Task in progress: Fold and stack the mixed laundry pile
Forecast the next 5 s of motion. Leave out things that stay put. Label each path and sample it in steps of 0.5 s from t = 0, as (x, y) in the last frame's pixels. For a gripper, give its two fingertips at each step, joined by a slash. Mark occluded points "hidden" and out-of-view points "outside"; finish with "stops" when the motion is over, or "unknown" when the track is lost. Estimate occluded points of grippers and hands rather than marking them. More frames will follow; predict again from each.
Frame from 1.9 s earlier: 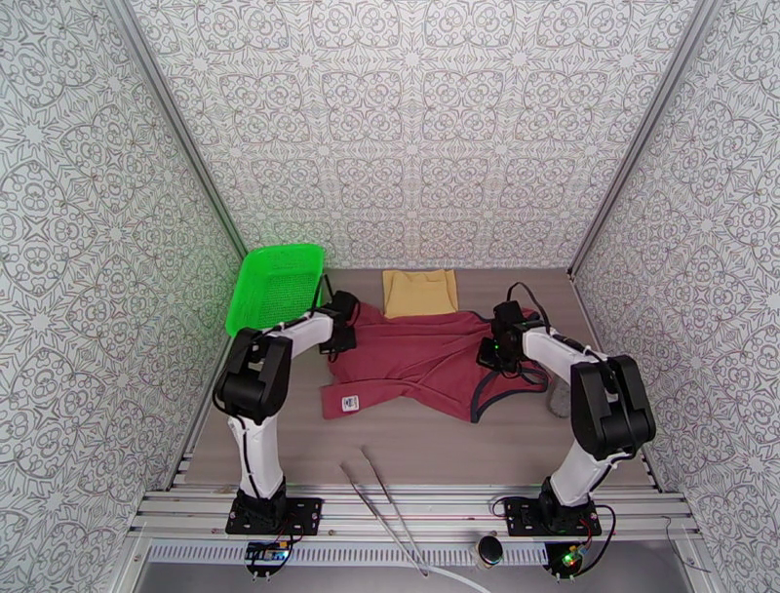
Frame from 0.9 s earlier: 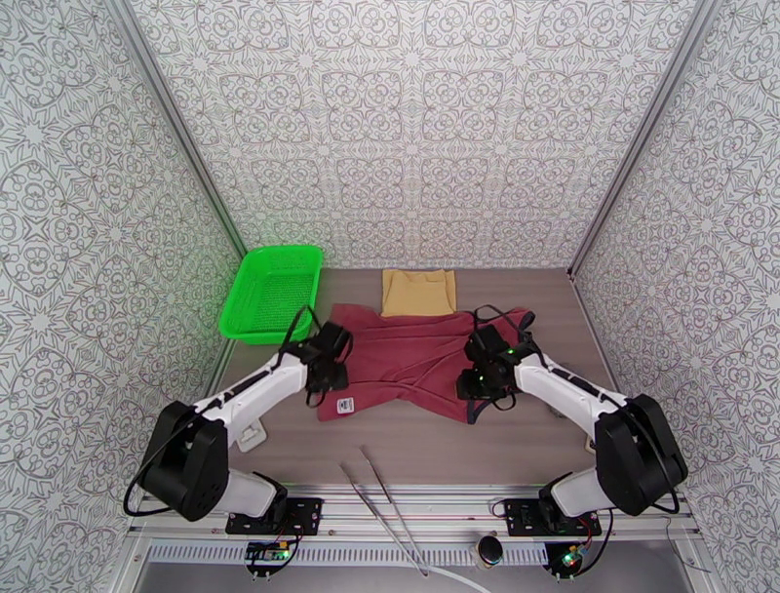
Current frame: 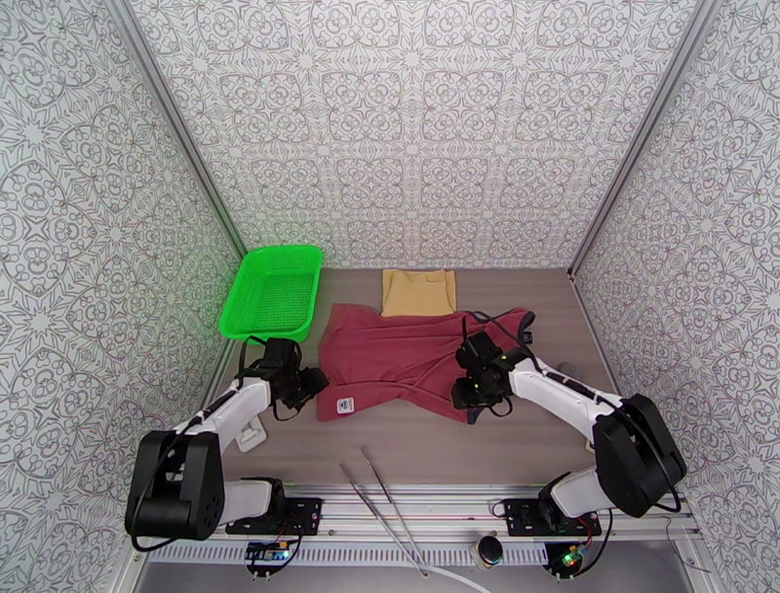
left gripper: (318, 375)/(325, 387) (322, 379)/(327, 386) (317, 397)/(321, 401) (311, 416)/(314, 420) (305, 436)/(308, 439) (307, 404)/(320, 414) (311, 396)/(329, 400) (320, 387)/(338, 384) (340, 357)/(346, 356) (334, 353)/(341, 351) (316, 391)/(330, 383)
right gripper: (456, 401)/(477, 404) (456, 403)/(477, 405) (459, 405)/(475, 407) (463, 408)/(473, 410) (467, 411)/(472, 412) (455, 413)/(472, 414) (454, 409)/(474, 411) (459, 397)/(476, 399) (472, 374)/(477, 375) (479, 384)/(485, 385) (477, 377)/(491, 379)

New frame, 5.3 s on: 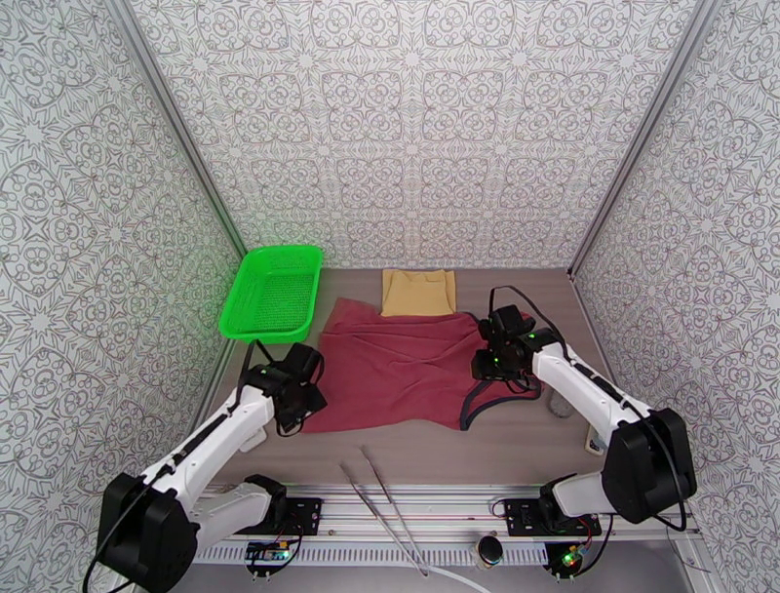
left gripper: (306, 414)/(323, 403) (304, 421)/(322, 407) (302, 428)/(321, 410) (301, 433)/(321, 412) (304, 425)/(321, 407) (306, 417)/(322, 401) (308, 413)/(322, 399) (311, 408)/(320, 400) (312, 404)/(317, 401) (306, 405)/(311, 401) (301, 408)/(306, 404)
right gripper: (475, 372)/(495, 375) (473, 376)/(493, 379) (471, 380)/(490, 382) (468, 387)/(486, 388) (462, 407)/(474, 402) (456, 428)/(462, 416) (453, 434)/(456, 420) (452, 430)/(455, 423) (452, 428)/(455, 424) (456, 424)/(458, 420) (460, 438)/(463, 434)

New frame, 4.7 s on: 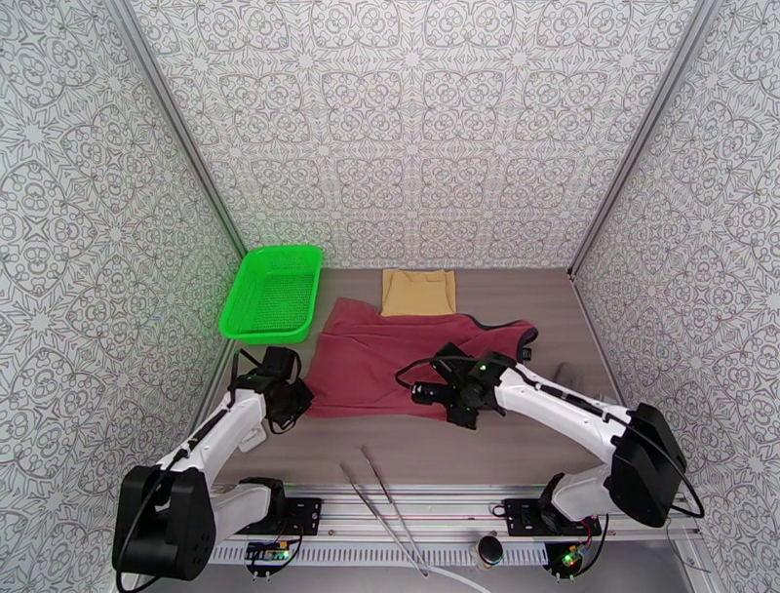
maroon tank top: (416, 365) (417, 377) (417, 380) (415, 382) (414, 383) (414, 381) (416, 379) stops
left gripper: (303, 405)/(308, 401) (300, 410)/(305, 406) (299, 413)/(304, 409) (294, 413)/(299, 410) (291, 407)/(296, 403) (292, 399)/(297, 396) (297, 388)/(302, 384) (304, 377)/(309, 373) (303, 377)/(319, 366) (298, 382)/(320, 368) (296, 387)/(316, 374)
right gripper: (458, 422)/(461, 419) (462, 448)/(464, 444) (459, 454)/(461, 450) (457, 466)/(459, 462) (455, 467)/(457, 463) (454, 448)/(456, 444) (454, 433)/(457, 430) (455, 428)/(458, 424) (456, 429)/(460, 418) (455, 422)/(465, 414) (454, 408)/(469, 412)

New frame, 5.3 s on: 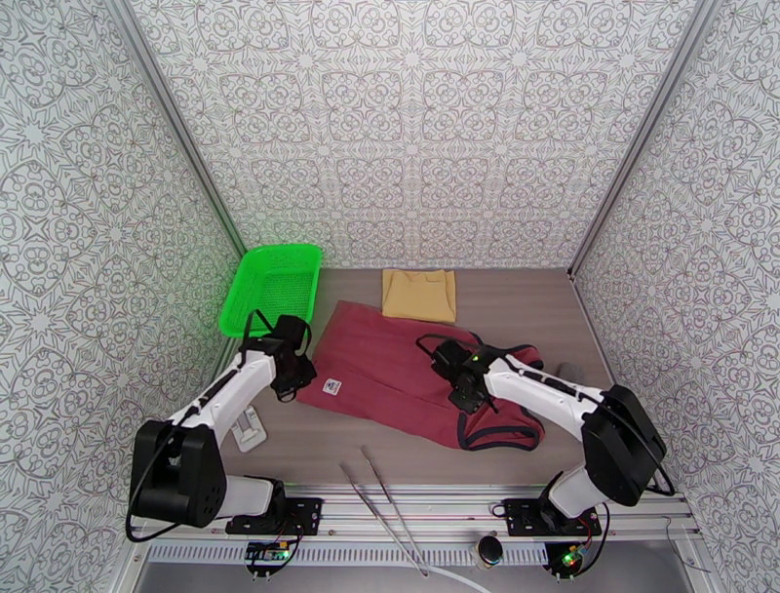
left gripper: (295, 389)/(313, 378) (301, 401)/(321, 389) (310, 399)/(314, 395) (309, 406)/(314, 402) (308, 411)/(313, 408) (307, 417)/(315, 412) (305, 426)/(319, 416) (302, 432)/(323, 417) (304, 428)/(325, 415) (308, 430)/(330, 418) (315, 397)/(337, 387)
right gripper: (453, 400)/(472, 411) (458, 406)/(480, 409) (490, 401)/(506, 412) (507, 403)/(518, 412) (515, 398)/(520, 402) (519, 385)/(525, 390) (527, 373)/(535, 384) (528, 362)/(539, 378) (491, 411)/(509, 422) (497, 412)/(516, 424) (494, 383)/(512, 393)

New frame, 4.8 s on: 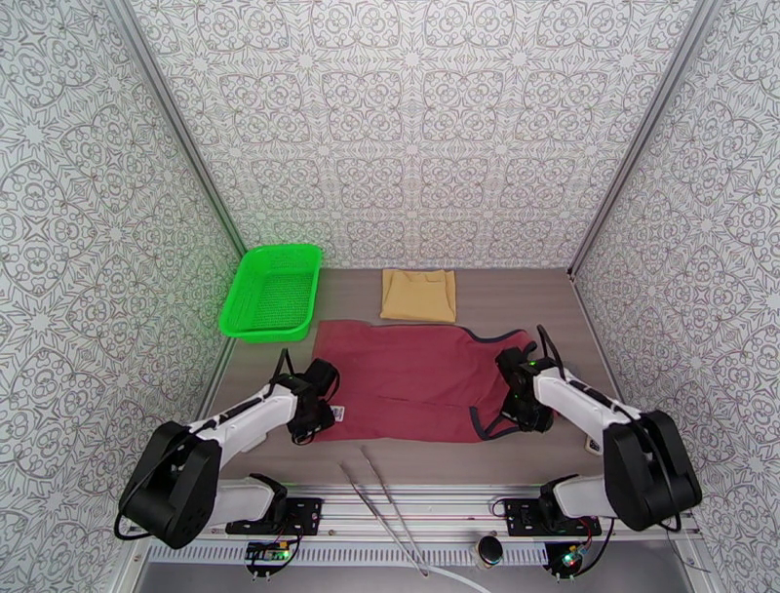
left gripper: (311, 431)/(333, 419) (321, 347)/(344, 340) (327, 314)/(351, 309) (330, 317)/(353, 308) (333, 320)/(356, 307) (333, 315)/(355, 304) (327, 306)/(345, 308) (326, 309)/(334, 318) (325, 311)/(329, 321) (334, 316)/(336, 326) (333, 318)/(335, 328)
right gripper: (503, 414)/(523, 425) (480, 337)/(495, 347) (457, 318)/(468, 331) (454, 320)/(465, 333) (451, 322)/(462, 334) (450, 324)/(461, 336) (448, 328)/(459, 340) (448, 330)/(458, 342) (447, 334)/(457, 347) stops

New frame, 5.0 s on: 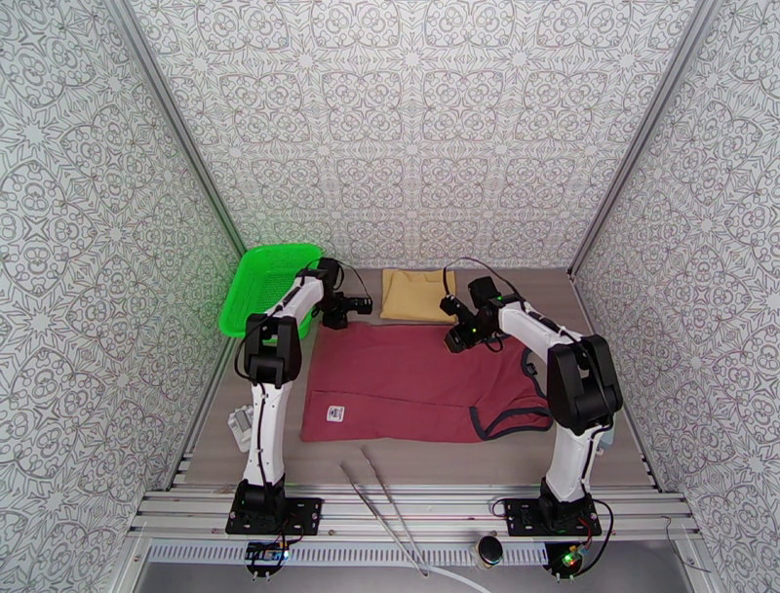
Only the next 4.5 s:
right gripper: (446, 339)/(456, 351) (446, 339)/(456, 351) (446, 340)/(456, 352) (446, 341)/(456, 353) (447, 342)/(456, 354) (447, 344)/(457, 355) (450, 340)/(458, 350) (454, 334)/(460, 341) (458, 328)/(462, 332) (461, 325)/(464, 328)

